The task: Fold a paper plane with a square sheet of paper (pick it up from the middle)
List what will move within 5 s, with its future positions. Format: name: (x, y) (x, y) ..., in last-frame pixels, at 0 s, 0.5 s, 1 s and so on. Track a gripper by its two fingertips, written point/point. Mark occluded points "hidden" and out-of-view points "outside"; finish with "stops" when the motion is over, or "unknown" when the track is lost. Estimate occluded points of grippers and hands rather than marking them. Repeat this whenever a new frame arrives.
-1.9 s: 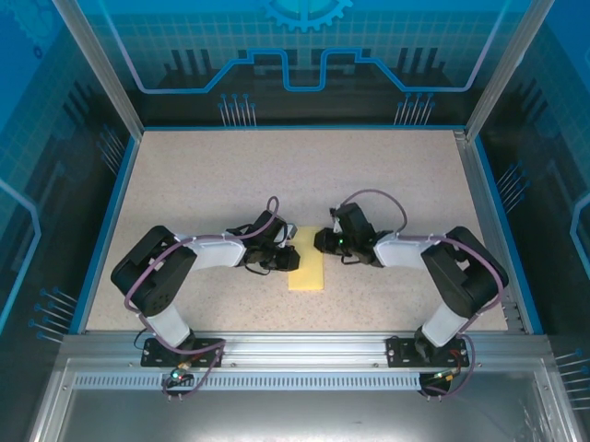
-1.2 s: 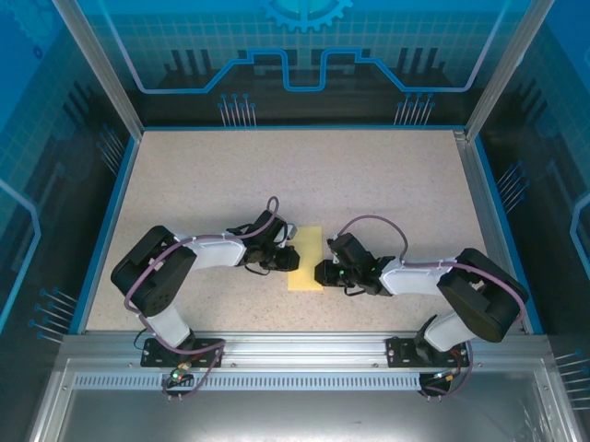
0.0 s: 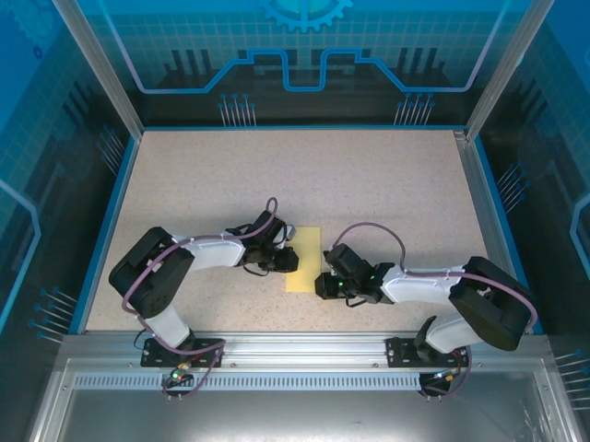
robot's left gripper: (291, 267)/(295, 267) (290, 269)/(295, 269) (287, 261)/(297, 262) (271, 280)/(287, 279) (281, 274)/(294, 273) (289, 273)/(296, 273) stops
robot's right gripper: (318, 287)/(321, 287) (324, 286)/(327, 286) (318, 279)/(324, 280) (317, 283)/(323, 283) (316, 274)/(324, 276) (314, 270)/(323, 273) (313, 266)/(324, 269) (310, 266)/(322, 268) (305, 264)/(315, 267) (308, 265)/(318, 270) (310, 269)/(320, 273)

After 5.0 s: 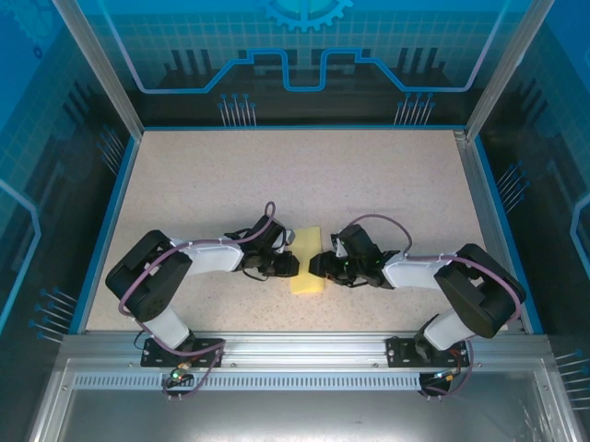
yellow folded paper: (305, 261) (305, 261) (303, 262) (301, 261) (299, 252) (297, 235) (297, 231) (297, 229) (298, 235) (299, 244) (300, 252)
robot's left gripper: (291, 272)/(296, 272) (291, 272)/(296, 272) (287, 274)/(295, 274) (281, 269)/(294, 269) (269, 259)/(285, 255) (274, 256)/(287, 249) (278, 257)/(289, 249) (279, 257)/(289, 250) (281, 257)/(285, 254) (280, 260)/(281, 259) (284, 273)/(284, 273)
robot's right gripper: (309, 269)/(320, 273) (309, 264)/(317, 269) (312, 264)/(316, 268) (311, 264)/(313, 266) (308, 251)/(310, 252) (308, 238)/(309, 238) (308, 235)/(309, 235) (309, 232)/(310, 233) (309, 234)/(310, 235) (309, 241)/(311, 242) (310, 254)/(314, 257)

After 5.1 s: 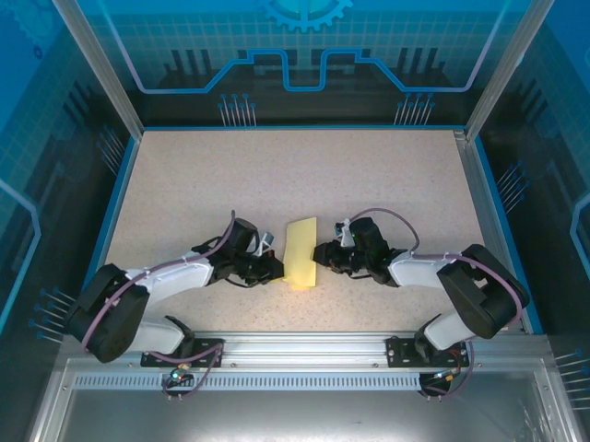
yellow folded paper: (301, 254) (318, 261) (326, 262) stops
robot's left gripper: (285, 276)/(285, 276) (298, 277)/(299, 277) (306, 277)/(307, 277) (311, 278)/(312, 278) (314, 275)/(316, 274) (319, 274)/(321, 273) (323, 273)/(325, 272) (327, 269)/(329, 268) stops
robot's right gripper: (311, 257)/(316, 259) (322, 268)/(331, 271) (334, 265)/(346, 267) (337, 262)/(345, 263) stops

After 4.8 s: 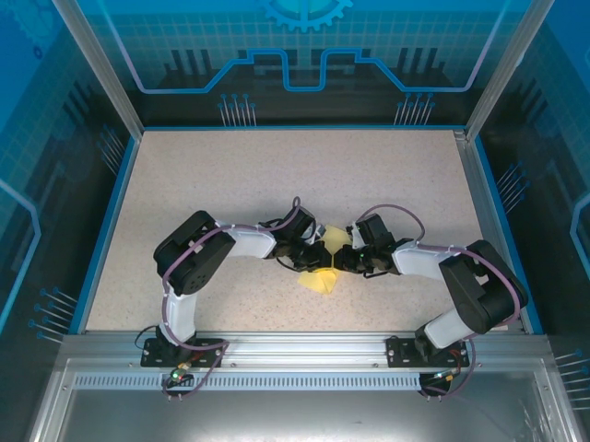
robot's left gripper: (329, 269)/(332, 268) (331, 268)/(337, 266) (330, 266)/(340, 262) (333, 266)/(337, 265) (334, 266)/(336, 265) (334, 266)/(336, 265) (333, 254)/(338, 253) (328, 247)/(333, 248) stops
robot's right gripper: (334, 263)/(337, 264) (339, 260)/(344, 261) (341, 256)/(346, 257) (345, 264)/(349, 266) (340, 264)/(345, 266) (338, 262)/(339, 263) stops

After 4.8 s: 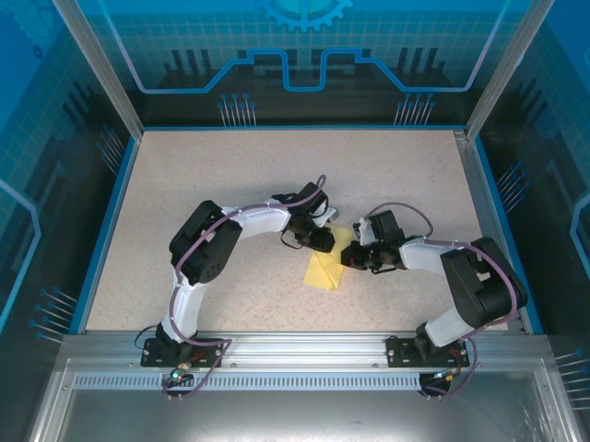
robot's left gripper: (325, 249)/(330, 250) (325, 249)/(330, 251) (326, 247)/(332, 249) (328, 234)/(335, 236) (323, 254)/(329, 256) (322, 258)/(327, 260) stops
robot's right gripper: (341, 261)/(341, 261) (341, 261)/(341, 261) (341, 261)/(341, 261) (340, 261)/(340, 261) (340, 261)/(340, 261) (340, 261)/(340, 261) (341, 261)/(341, 261) (344, 257)/(347, 257) (327, 270)/(328, 270) (330, 277)/(330, 277) (332, 279)/(332, 279)

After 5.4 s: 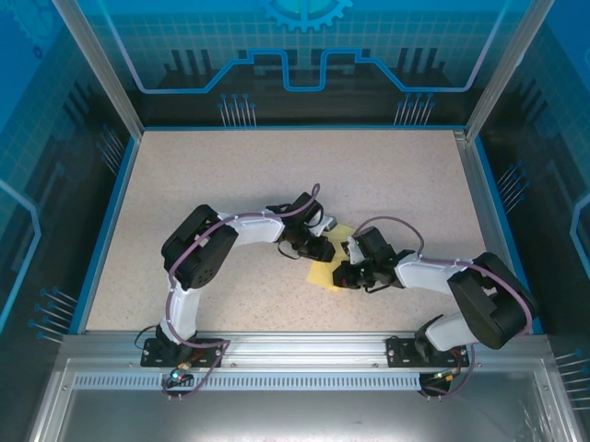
robot's left gripper: (325, 259)/(331, 261) (326, 260)/(332, 262) (328, 262)/(334, 264) (327, 263)/(334, 265) (331, 269)/(336, 271) (330, 276)/(335, 278) (327, 270)/(332, 271) (330, 261)/(336, 262) (337, 270)/(342, 271) (335, 263)/(340, 264) (334, 261)/(339, 261)
robot's right gripper: (333, 282)/(333, 282) (336, 287)/(336, 287) (338, 289)/(338, 289) (339, 290)/(339, 290) stops

